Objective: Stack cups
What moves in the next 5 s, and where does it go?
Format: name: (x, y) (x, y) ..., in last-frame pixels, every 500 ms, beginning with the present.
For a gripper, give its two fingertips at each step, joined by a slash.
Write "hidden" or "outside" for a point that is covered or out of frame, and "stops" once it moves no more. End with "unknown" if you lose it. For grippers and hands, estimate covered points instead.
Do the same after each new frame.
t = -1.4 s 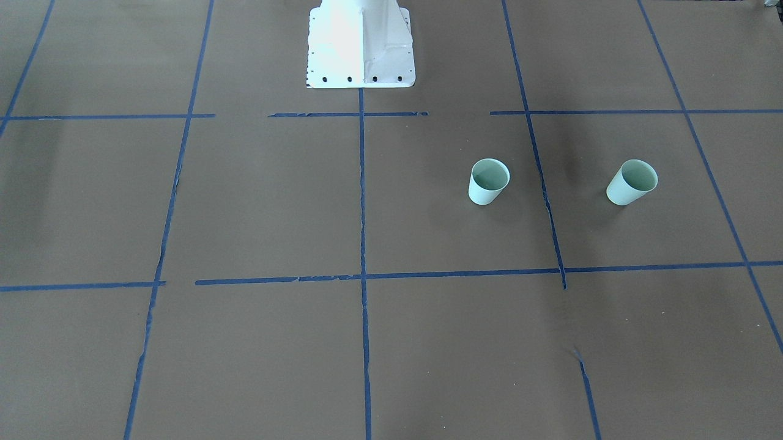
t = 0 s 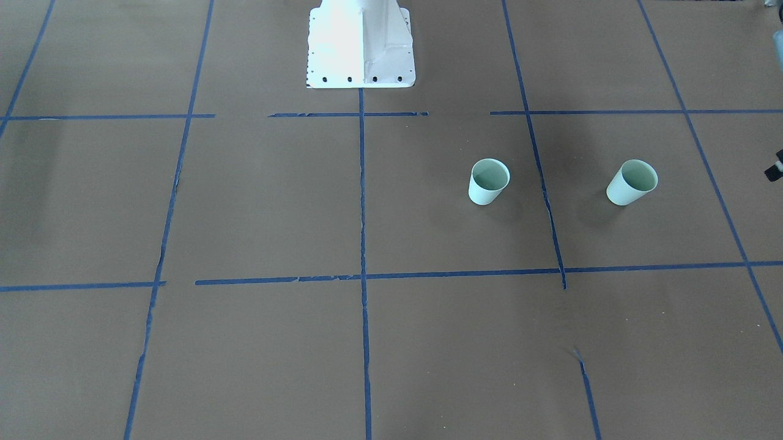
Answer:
mint green cup: (631, 182) (631, 182) (631, 182) (631, 182) (629, 177) (623, 165) (586, 159) (543, 154) (506, 151) (500, 161) (495, 172)
robot gripper: (768, 178)/(782, 176) (676, 173)/(712, 173) (656, 173)/(686, 173) (643, 173)/(664, 173) (637, 169)/(652, 168) (637, 160)/(650, 158) (601, 154)/(612, 152) (558, 148)/(569, 147) (522, 144)/(532, 144) (517, 150)/(529, 151) (513, 157)/(526, 158)

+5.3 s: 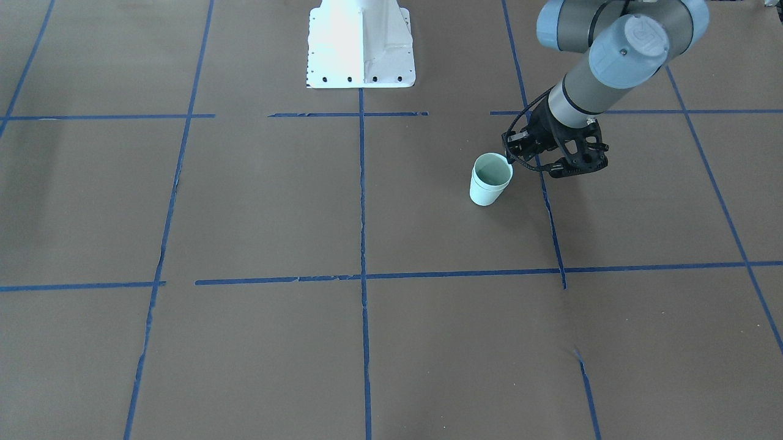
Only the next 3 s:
robot gripper: (510, 160)/(525, 161) (559, 170)/(588, 172) (607, 180)/(652, 183) (641, 187)/(696, 191) outside outside outside

